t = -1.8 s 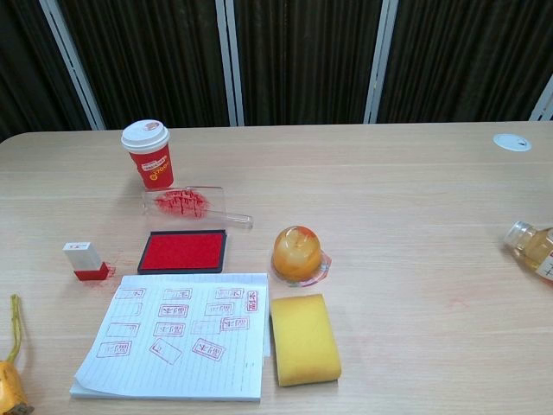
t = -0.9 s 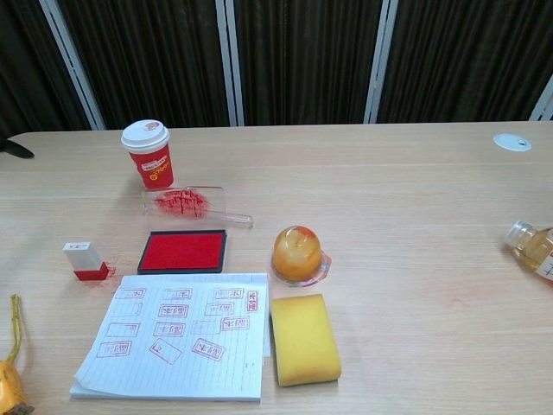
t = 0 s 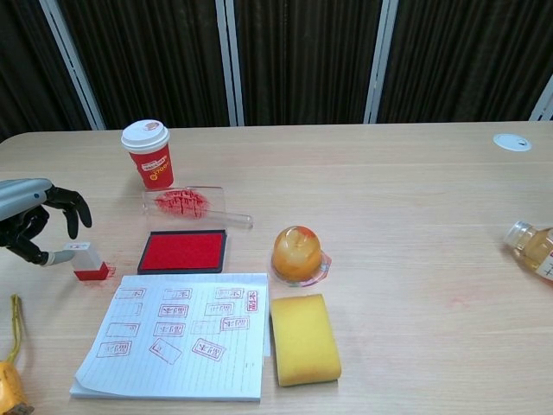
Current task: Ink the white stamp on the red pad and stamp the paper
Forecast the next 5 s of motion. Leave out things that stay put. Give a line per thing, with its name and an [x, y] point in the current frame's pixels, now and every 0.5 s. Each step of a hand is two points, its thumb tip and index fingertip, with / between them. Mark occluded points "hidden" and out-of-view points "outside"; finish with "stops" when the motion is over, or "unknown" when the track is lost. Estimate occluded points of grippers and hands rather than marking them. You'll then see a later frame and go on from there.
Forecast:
white stamp with red base: [86, 262] [86, 262] [87, 261] [88, 255] [126, 229] [162, 217] [169, 230] [172, 241] [174, 244] [173, 245] [172, 234]
black and silver robot hand: [73, 254]/[73, 237] [80, 254]/[77, 241] [86, 255]/[79, 243] [87, 248]/[79, 238] [124, 220]/[116, 210] [160, 207]/[152, 198] [169, 221]/[162, 213] [174, 234]/[165, 226] [177, 238]/[168, 229] [178, 241]/[168, 230] [176, 229]/[166, 218]

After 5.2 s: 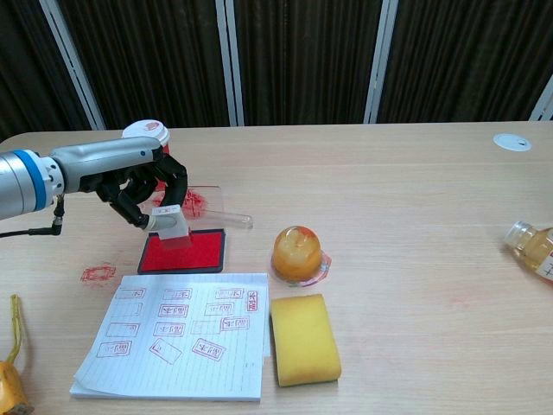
white stamp with red base: [172, 227] [154, 305] [141, 349] [136, 360] [135, 364] [135, 365] [135, 365] [134, 354] [128, 299] [98, 257] [85, 257]
black and silver robot hand: [175, 221]/[165, 210] [154, 303]/[148, 286] [140, 349]/[135, 329] [135, 362]/[130, 342] [134, 367]/[129, 346] [136, 370]/[130, 349] [138, 372]/[130, 349] [137, 361]/[130, 338] [131, 304]/[127, 280] [101, 257]/[96, 238] [89, 254]/[83, 238]

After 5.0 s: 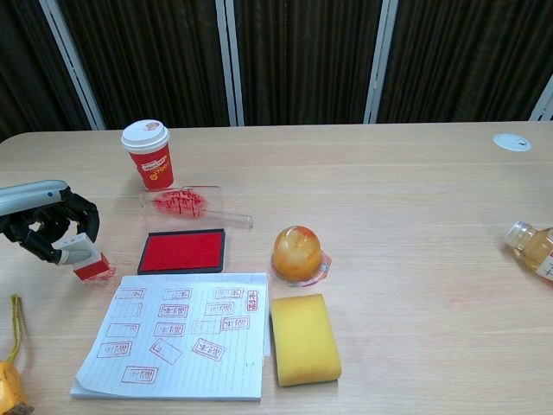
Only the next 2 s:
black and silver robot hand: [89, 254]/[83, 238] [85, 262]/[79, 246] [81, 271]/[89, 253] [65, 263]/[88, 222] outside

